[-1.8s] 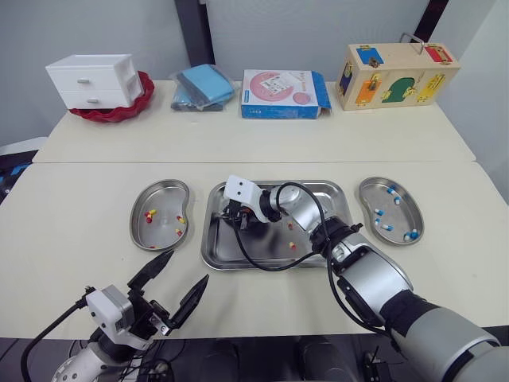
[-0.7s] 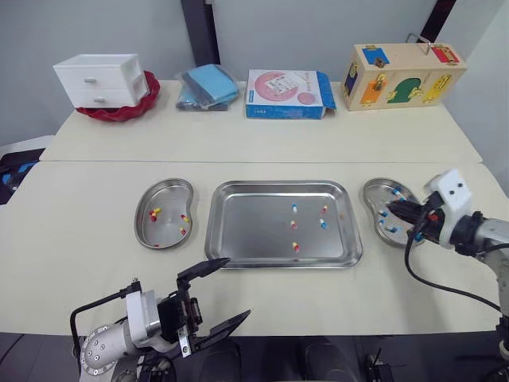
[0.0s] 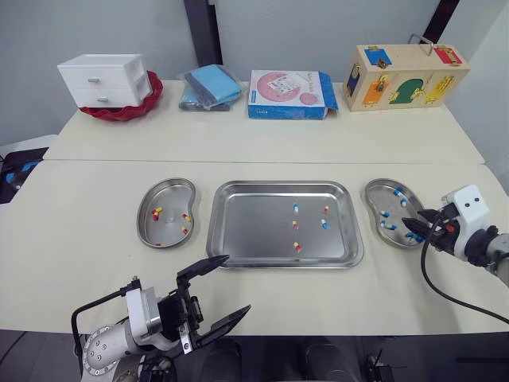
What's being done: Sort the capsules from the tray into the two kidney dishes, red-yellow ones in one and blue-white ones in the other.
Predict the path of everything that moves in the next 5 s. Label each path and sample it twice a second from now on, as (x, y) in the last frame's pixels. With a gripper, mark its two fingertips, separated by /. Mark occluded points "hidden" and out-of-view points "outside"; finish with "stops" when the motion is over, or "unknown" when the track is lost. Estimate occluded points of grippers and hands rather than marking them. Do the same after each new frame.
left gripper: (230, 255)/(251, 305) (211, 243)/(237, 283) (103, 245)/(136, 269) (67, 250)/(99, 271) (77, 247)/(105, 270) (153, 231)/(167, 263) (228, 222)/(233, 256) (274, 225)/(275, 252) (297, 229)/(296, 255) (304, 234)/(301, 261) (306, 239)/(303, 257)
right gripper: (417, 212)/(401, 219) (420, 215)/(395, 235) (432, 242)/(416, 271) (432, 249)/(420, 280) (427, 253)/(415, 284) (396, 264)/(385, 301) (374, 268)/(361, 308) (370, 267)/(353, 306) (369, 267)/(350, 304) stops

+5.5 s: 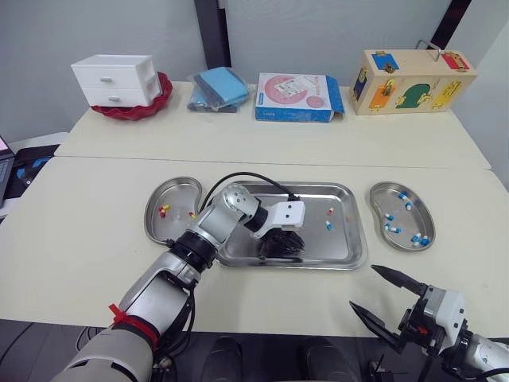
red-yellow capsule: (302, 248) (297, 246) (236, 220) (171, 205) (165, 212) (163, 219) (162, 219) (161, 219) (162, 218) (161, 219) hidden
left gripper: (305, 246)/(302, 251) (299, 244)/(297, 247) (237, 218)/(236, 223) (173, 203)/(171, 206) (164, 203)/(167, 208) (156, 199)/(175, 211) (145, 196)/(174, 214) (108, 213)/(138, 233) (74, 244)/(102, 266) (103, 239)/(128, 263) (213, 203)/(226, 234)
right gripper: (371, 265)/(349, 301) (369, 265)/(348, 302) (350, 279)/(341, 327) (350, 264)/(342, 311) (350, 262)/(342, 308) (350, 261)/(341, 306) (361, 259)/(351, 302) (401, 258)/(390, 293) (435, 259)/(422, 289) (416, 256)/(403, 290) (366, 259)/(352, 300)

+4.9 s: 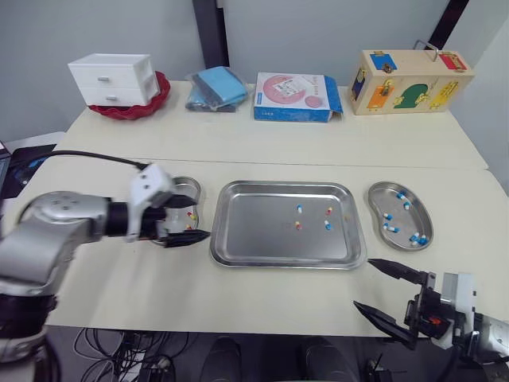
red-yellow capsule: (298, 225) (298, 225) (298, 225) (299, 225) (299, 225) (300, 227) (291, 225) (261, 220) (188, 211) (167, 218) (168, 224)
left gripper: (197, 203)/(211, 234) (278, 203)/(286, 233) (295, 208)/(303, 236) (299, 216)/(303, 233) (300, 218)/(304, 236) (302, 223)/(303, 230) (292, 222)/(292, 228) (261, 217)/(261, 223) (188, 208)/(188, 213) (168, 216)/(167, 220) (153, 203)/(181, 223)
right gripper: (367, 259)/(353, 301) (365, 259)/(345, 294) (367, 259)/(344, 292) (369, 261)/(345, 294) (370, 262)/(345, 294) (371, 260)/(347, 292) (366, 264)/(344, 298) (362, 264)/(344, 303) (356, 275)/(346, 322) (354, 261)/(347, 307) (354, 261)/(346, 306)

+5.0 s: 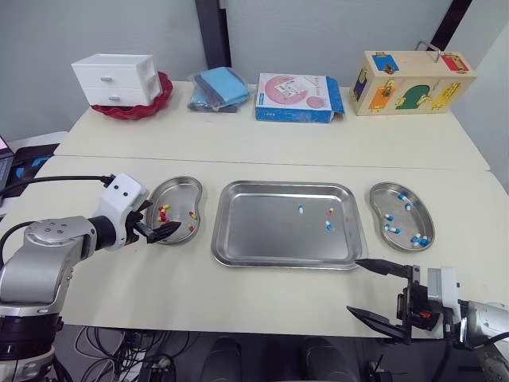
blue-white capsule: (301, 209) (300, 209) (300, 209) (299, 208) (299, 209) (300, 209) hidden hidden hidden (319, 207) (401, 213)
left gripper: (153, 203)/(181, 223) (130, 221)/(158, 242) (107, 240)/(134, 262) (84, 259)/(111, 281) (132, 259)/(158, 287) (180, 259)/(206, 293) (184, 253)/(214, 286) (188, 247)/(223, 280) (193, 244)/(225, 280) (198, 241)/(227, 281) (220, 248)/(240, 299)
right gripper: (354, 261)/(346, 306) (381, 260)/(372, 302) (409, 260)/(398, 297) (436, 259)/(424, 293) (390, 240)/(376, 271) (345, 220)/(328, 249) (319, 212)/(305, 234) (293, 205)/(281, 219) (305, 205)/(298, 215) (318, 205)/(316, 211) (402, 214)/(400, 218)

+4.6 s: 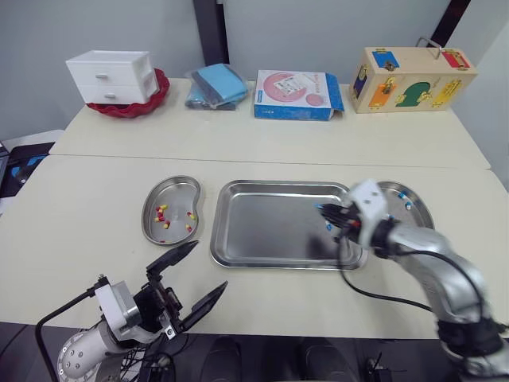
blue-white capsule: (319, 207) (401, 216) (405, 227) (406, 236) (407, 236) (408, 236) (406, 235) (404, 233) (405, 234) hidden (410, 233)
left gripper: (199, 240)/(227, 281) (220, 248)/(240, 299) (220, 247)/(240, 298) (217, 247)/(237, 296) (212, 248)/(232, 298) (200, 248)/(222, 293) (142, 250)/(168, 284) (83, 254)/(111, 280) (107, 249)/(132, 279) (195, 248)/(212, 291) (220, 251)/(240, 298)
right gripper: (321, 205)/(320, 210) (405, 214)/(402, 218) (419, 212)/(410, 216) (428, 207)/(397, 220) (430, 208)/(400, 222) (429, 208)/(402, 227) (421, 230)/(404, 260) (410, 262)/(403, 302) (400, 258)/(394, 297) (361, 228)/(350, 263) (339, 219)/(320, 241)

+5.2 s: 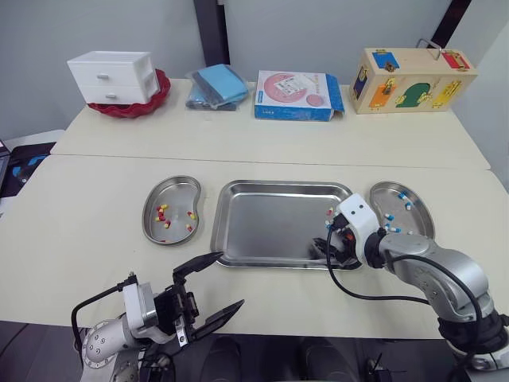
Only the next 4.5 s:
blue-white capsule: (328, 224) (328, 225) (350, 217) (389, 210) hidden hidden hidden (411, 230) stops
left gripper: (224, 252)/(244, 300) (221, 244)/(244, 290) (223, 242)/(245, 290) (233, 239)/(251, 291) (237, 238)/(254, 290) (235, 238)/(253, 288) (220, 234)/(241, 279) (162, 232)/(189, 265) (95, 241)/(127, 265) (124, 223)/(149, 252)
right gripper: (332, 220)/(313, 239) (330, 220)/(323, 230) (352, 214)/(348, 220) (390, 209)/(389, 213) (415, 207)/(405, 214) (422, 207)/(399, 219) (426, 209)/(399, 228) (418, 227)/(403, 259) (409, 252)/(402, 291) (402, 264)/(389, 302)

